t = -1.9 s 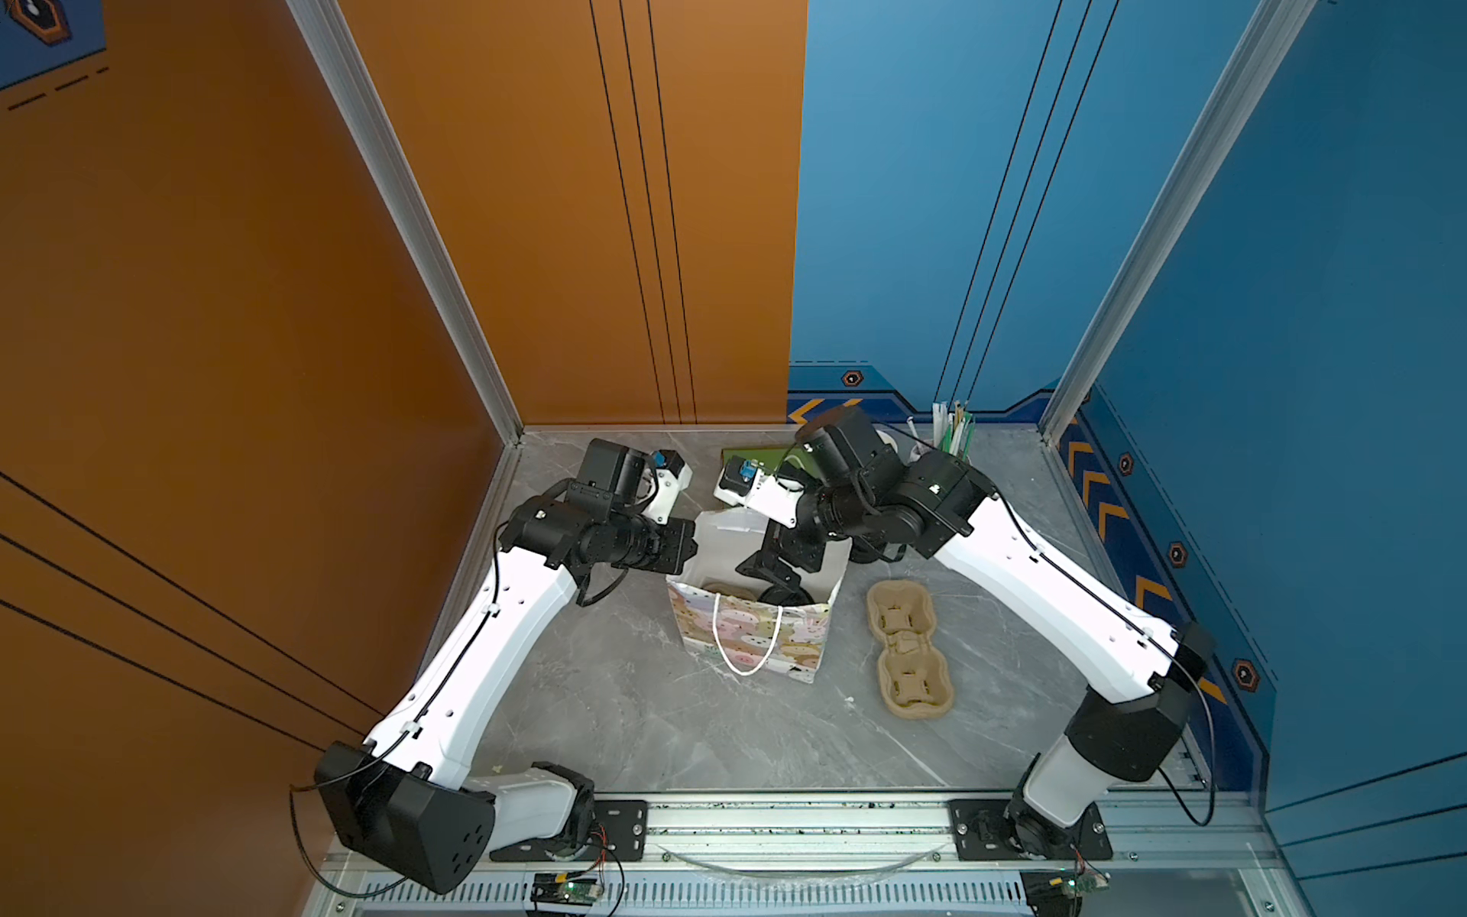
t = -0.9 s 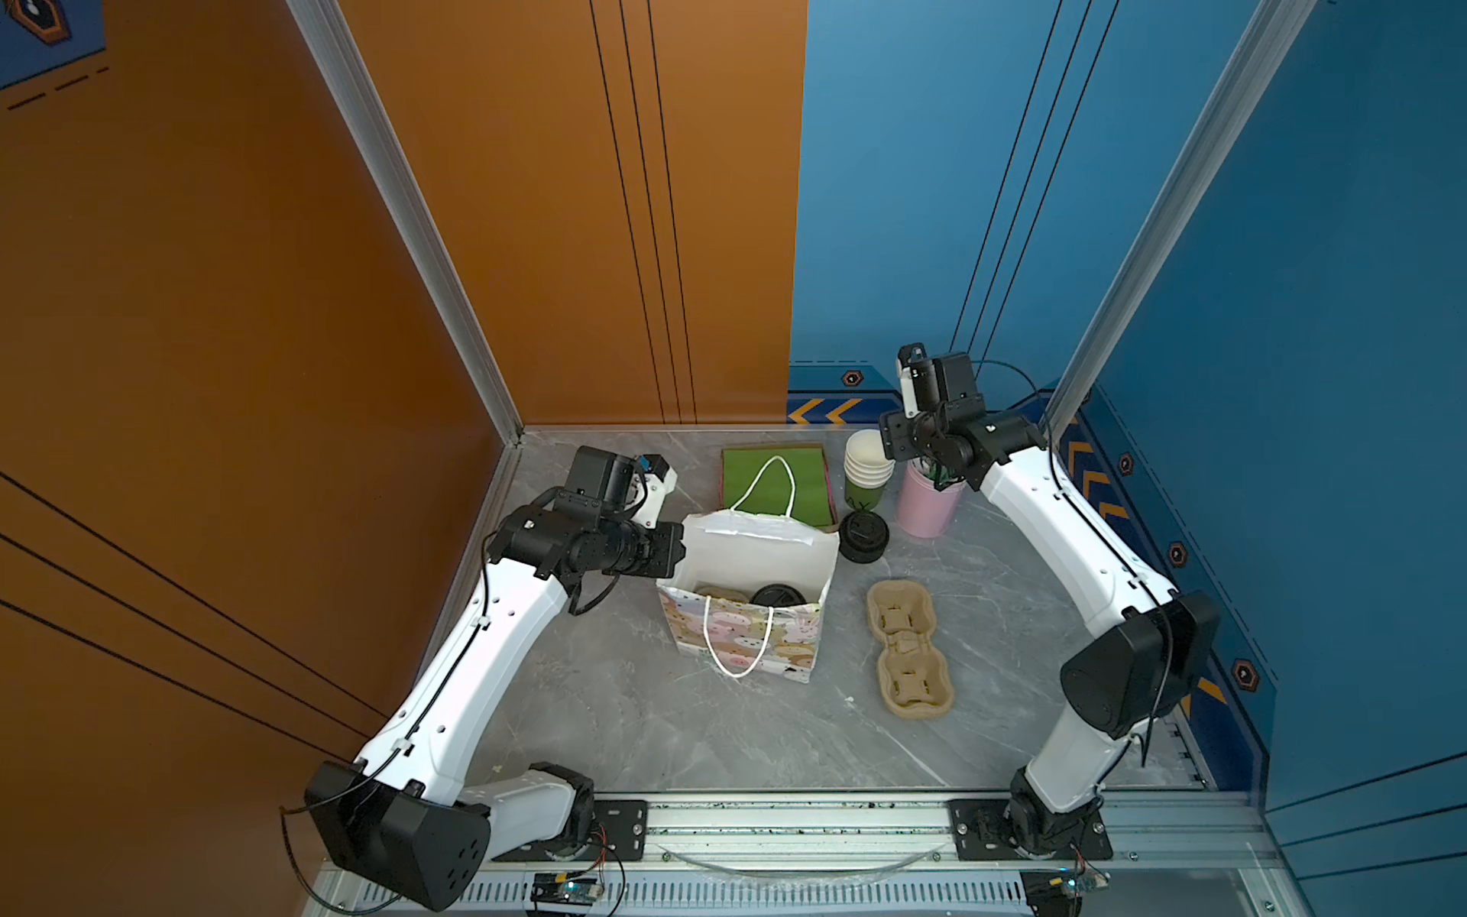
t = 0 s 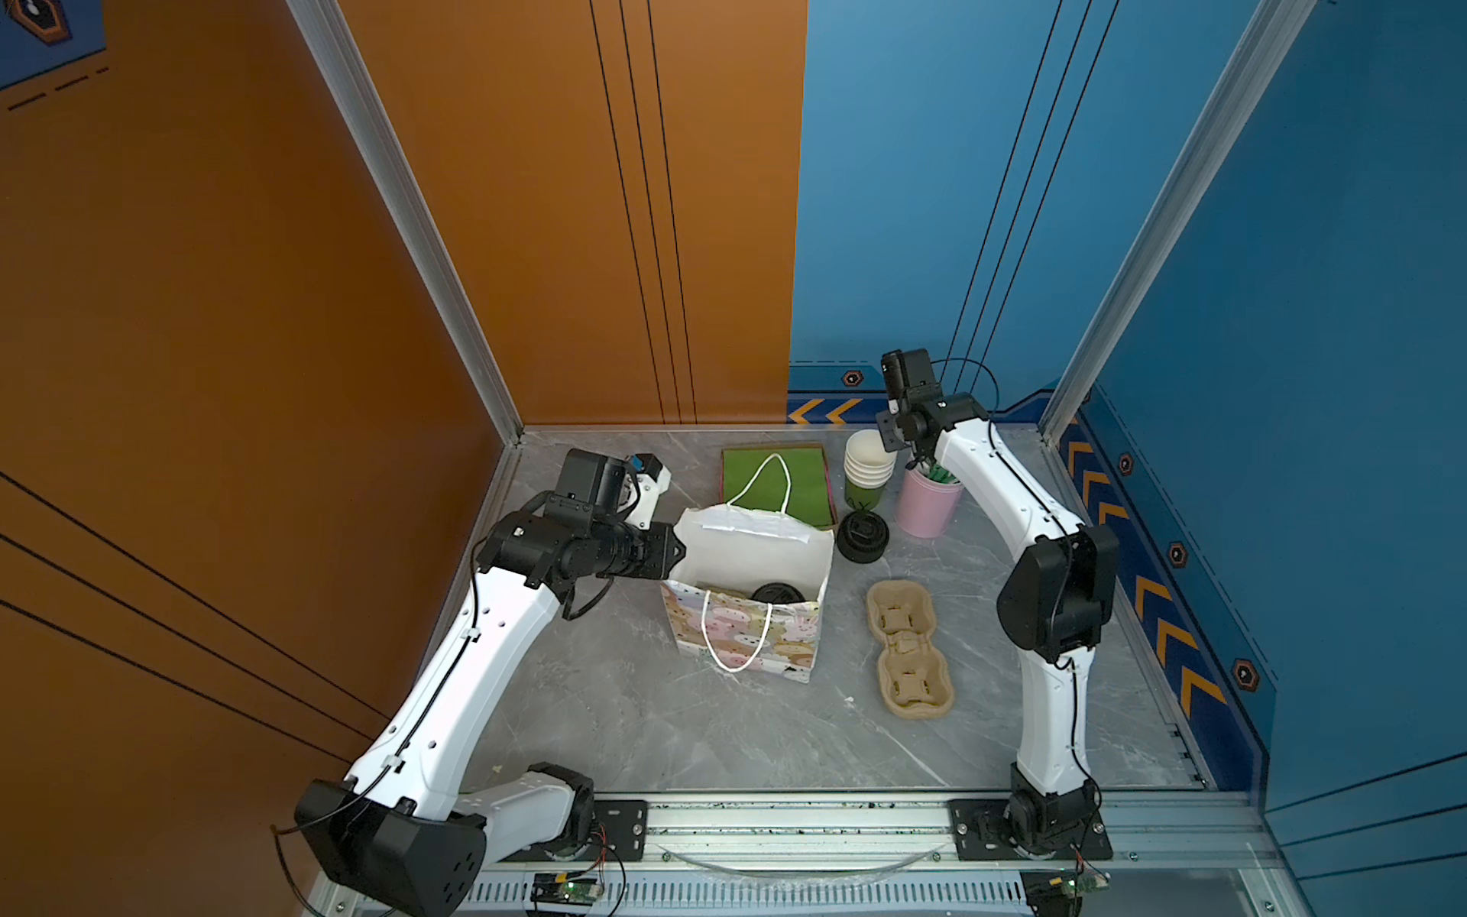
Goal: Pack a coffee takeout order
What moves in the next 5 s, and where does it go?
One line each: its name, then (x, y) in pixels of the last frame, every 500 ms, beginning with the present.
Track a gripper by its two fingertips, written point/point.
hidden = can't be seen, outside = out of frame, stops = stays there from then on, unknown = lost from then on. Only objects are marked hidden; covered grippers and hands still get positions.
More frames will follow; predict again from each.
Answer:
white wrapped straw: hidden hidden hidden (935, 428) (925, 407) (871, 378) (784, 440) (761, 512) (745, 569) (726, 589) (702, 589)
robot's left gripper: (674, 551)/(684, 552) (673, 551)/(685, 552) (671, 552)/(686, 554) (668, 552)/(688, 554) (666, 551)/(689, 553) (655, 549)/(688, 552) (644, 542)/(686, 545) (643, 540)/(686, 542) (644, 542)/(682, 544) (648, 540)/(684, 541) (657, 542)/(677, 542)
robot's right gripper: (901, 426)/(919, 420) (908, 421)/(910, 421) (912, 394)/(914, 393) (933, 355)/(935, 354) (948, 322)/(950, 321) (892, 332)/(894, 331) (821, 388)/(823, 387) (777, 468)/(778, 467) (744, 525)/(745, 524) (723, 554)/(748, 528) (747, 525)/(787, 489)

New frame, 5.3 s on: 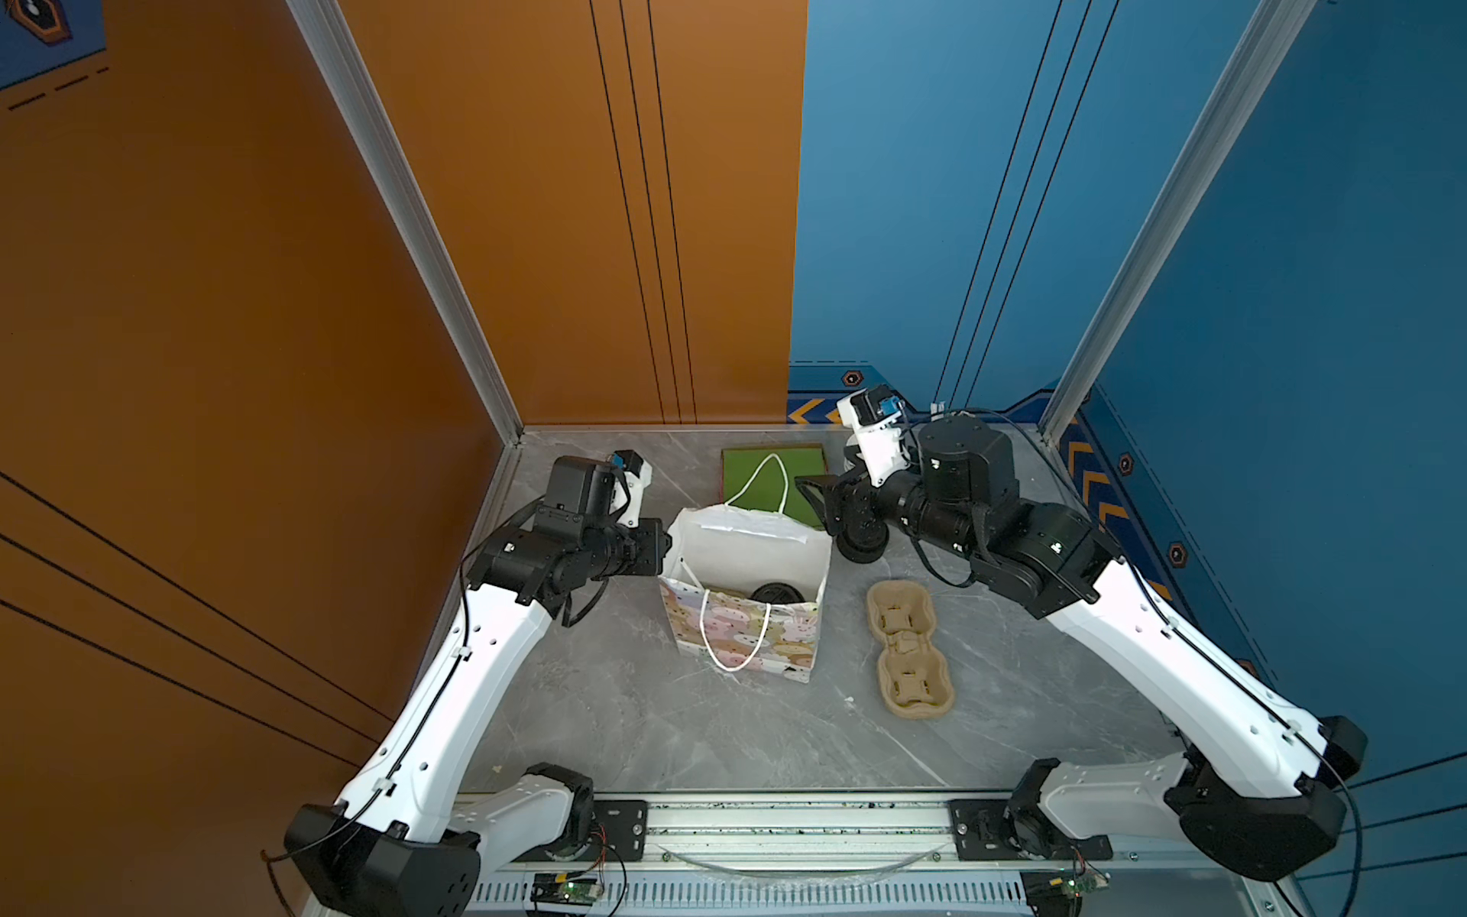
patterned paper bag: (745, 594) (715, 584) (685, 575) (644, 570) (626, 569) stops
coffee cup with black lid: (777, 605) (748, 595) (719, 584) (678, 576) (656, 571) stops
white wrapped straw: (699, 589) (669, 586) (639, 583) (601, 586) (584, 589) stops
robot's left gripper: (662, 542)/(671, 542) (659, 539)/(659, 539) (611, 541)/(611, 541) (556, 550)/(556, 550) (543, 555)/(543, 555) (550, 552)/(550, 552) stops
robot's right gripper: (796, 481)/(843, 454) (829, 483)/(877, 467) (824, 492)/(872, 480) (790, 508)/(834, 497) (777, 500)/(814, 493) (801, 491)/(826, 488) (808, 483)/(827, 482) (813, 482)/(830, 482) (814, 486)/(828, 487) (817, 487)/(819, 487) (813, 476)/(821, 476)

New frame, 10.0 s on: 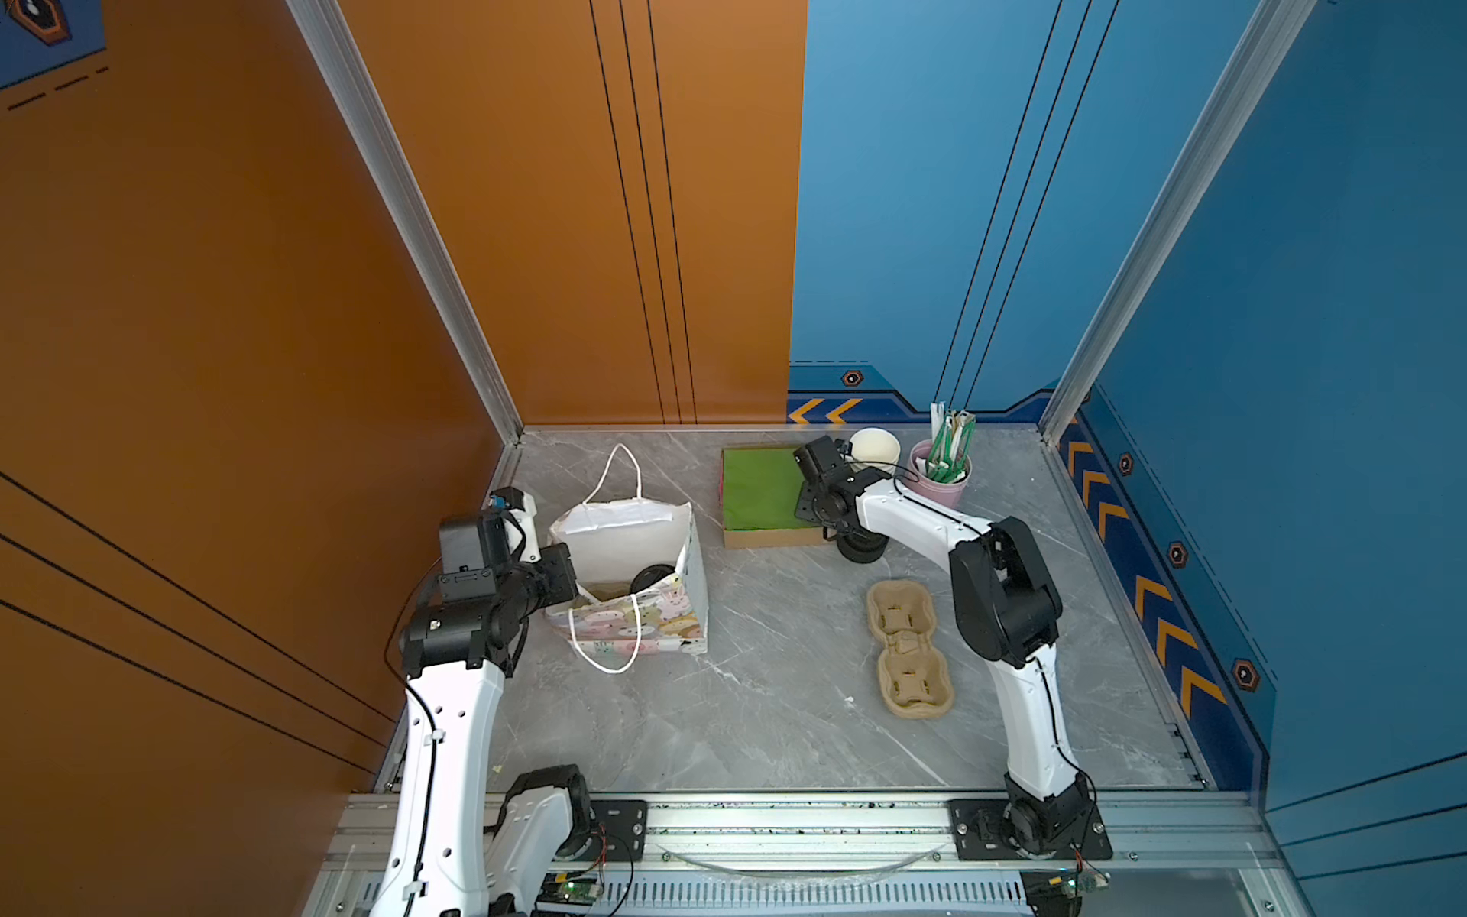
robot's right gripper: (807, 505)/(831, 512) (811, 512)/(823, 516) (818, 515)/(821, 516) (819, 504)/(820, 505) (815, 489)/(817, 490) (803, 452)/(804, 453) (783, 466)/(785, 466) (774, 543)/(802, 535) (747, 491)/(793, 480) (724, 521)/(759, 515) (721, 520)/(741, 519)

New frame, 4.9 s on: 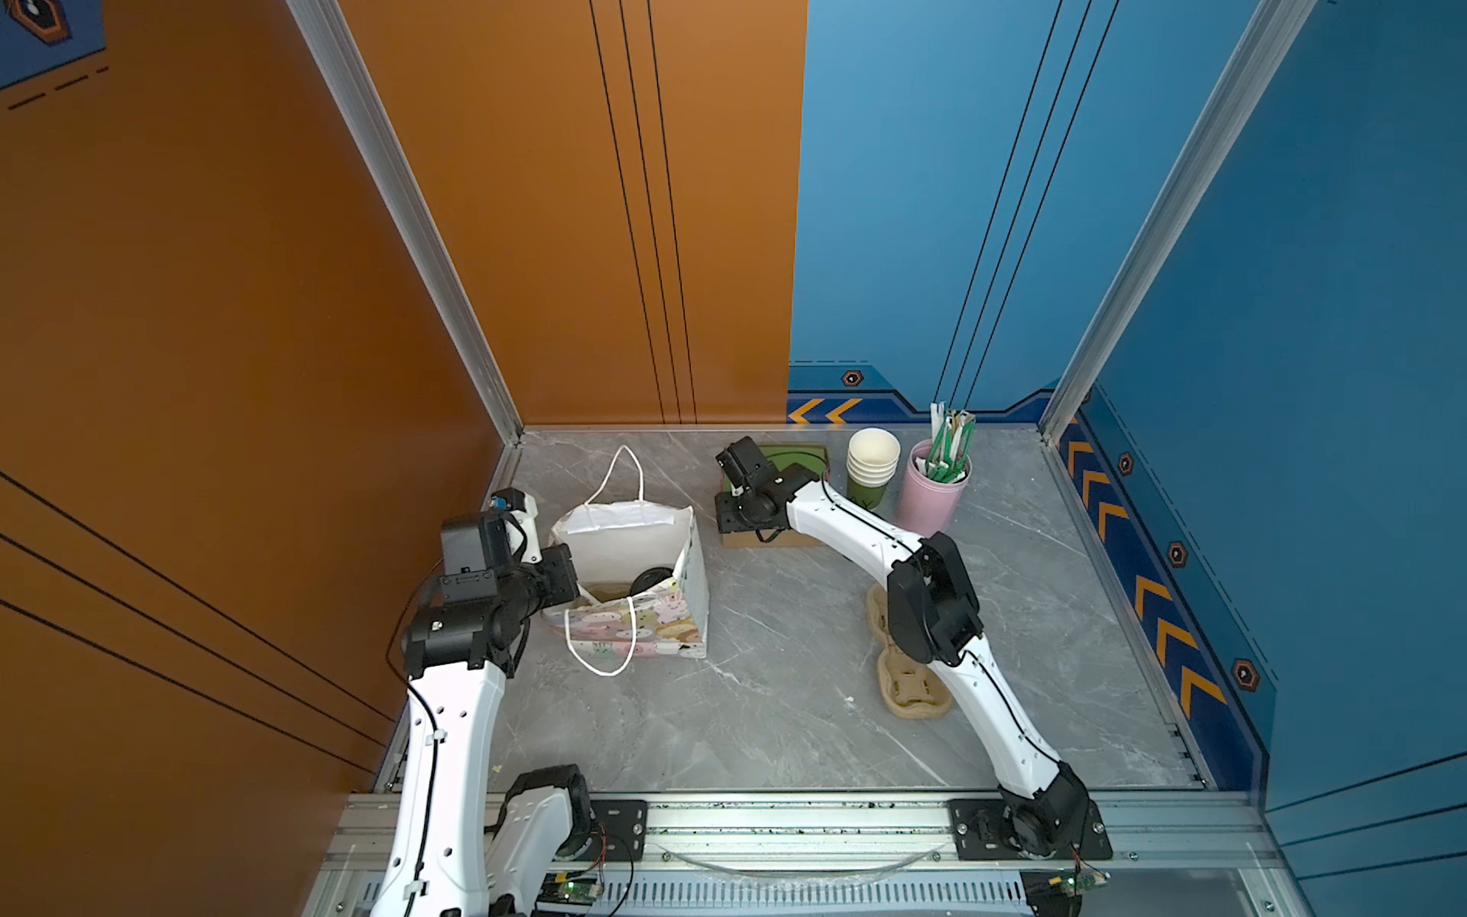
green napkin: (773, 488) (778, 485) (774, 492) (769, 508) (768, 511) (762, 500) (753, 508) (742, 522) stops
robot's right gripper: (719, 518)/(745, 516) (735, 512)/(739, 512) (745, 532)/(747, 532) (738, 561)/(744, 560) (741, 551)/(742, 551) (743, 493)/(745, 493) (754, 499)/(756, 499) (780, 535)/(782, 535) (775, 553)/(802, 550) (710, 500)/(765, 485) (706, 525)/(755, 511)

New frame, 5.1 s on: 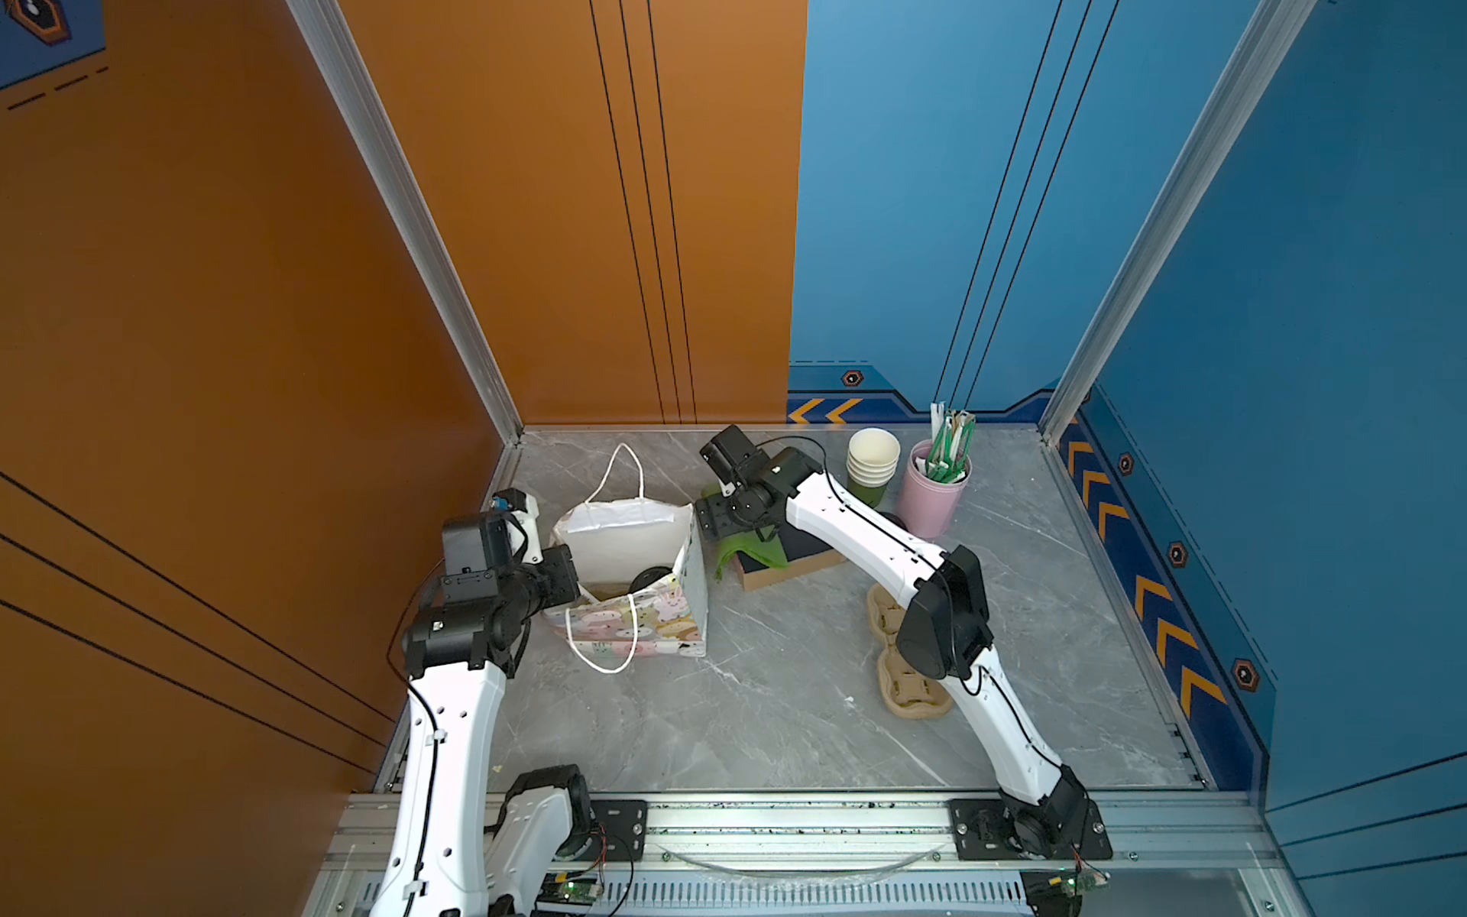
green napkin: (740, 527) (738, 527) (746, 455) (663, 460) (599, 501) (587, 525) (596, 546) (614, 552) (610, 552) (607, 555) (603, 539)
robot's right gripper: (707, 526)/(752, 513) (727, 527)/(738, 524) (756, 455)/(757, 455) (695, 455)/(696, 454) (627, 502)/(628, 500) (608, 523)/(609, 522) (607, 555)/(626, 507) (596, 543)/(619, 489) (585, 579)/(607, 522) (594, 569)/(602, 546) (588, 528)/(588, 527)

